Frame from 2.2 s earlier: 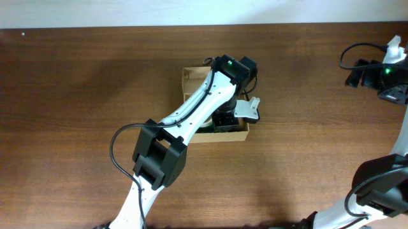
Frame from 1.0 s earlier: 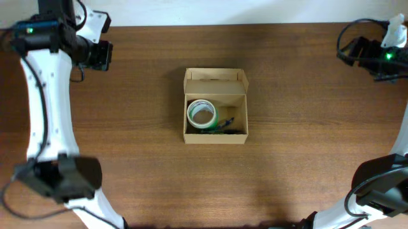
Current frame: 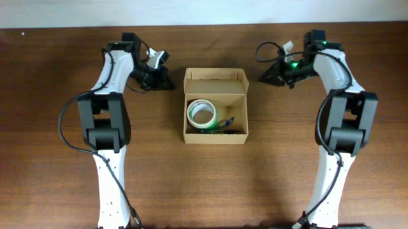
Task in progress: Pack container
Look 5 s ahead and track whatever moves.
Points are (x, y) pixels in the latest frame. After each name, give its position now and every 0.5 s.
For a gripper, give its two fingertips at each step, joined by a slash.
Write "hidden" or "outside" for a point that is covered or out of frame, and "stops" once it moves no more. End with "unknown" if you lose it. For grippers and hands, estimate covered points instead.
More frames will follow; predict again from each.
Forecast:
cardboard box with hinged lid: (215, 106) (215, 102) (215, 97) (215, 100) (215, 107) (215, 115) stops
robot's left gripper: (175, 87)/(175, 87) (192, 78)/(192, 78) (187, 67)/(187, 67) (192, 64)/(192, 64) (186, 81)/(186, 81) (188, 94)/(188, 94) (183, 117)/(183, 117) (183, 128)/(183, 128) (181, 115)/(181, 116) (110, 51)/(116, 52) (88, 90)/(109, 92)
robot's right gripper: (259, 79)/(259, 79) (243, 81)/(243, 81) (241, 73)/(241, 73) (238, 65)/(238, 65) (228, 76)/(228, 76) (235, 100)/(235, 100) (239, 107)/(239, 107) (239, 121)/(239, 121) (242, 103)/(242, 103) (304, 53)/(304, 53) (344, 112)/(344, 112)

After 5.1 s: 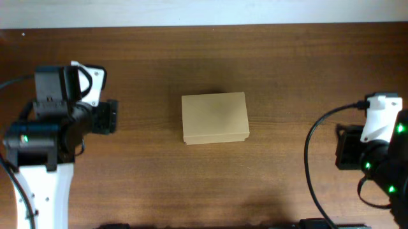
robot's left gripper: (86, 102)/(112, 105) (85, 118)/(124, 122) (85, 118)/(124, 122) (85, 118)/(124, 122) (85, 118)/(124, 122) (85, 118)/(124, 122) (85, 118)/(124, 122) (83, 120)/(123, 124) (78, 118)/(120, 119) (92, 136)/(130, 135) (98, 143)/(134, 143)
robot's right gripper: (340, 126)/(345, 126) (317, 129)/(361, 129) (313, 125)/(356, 124) (317, 135)/(359, 137) (295, 156)/(328, 159) (292, 159)/(325, 161) stops

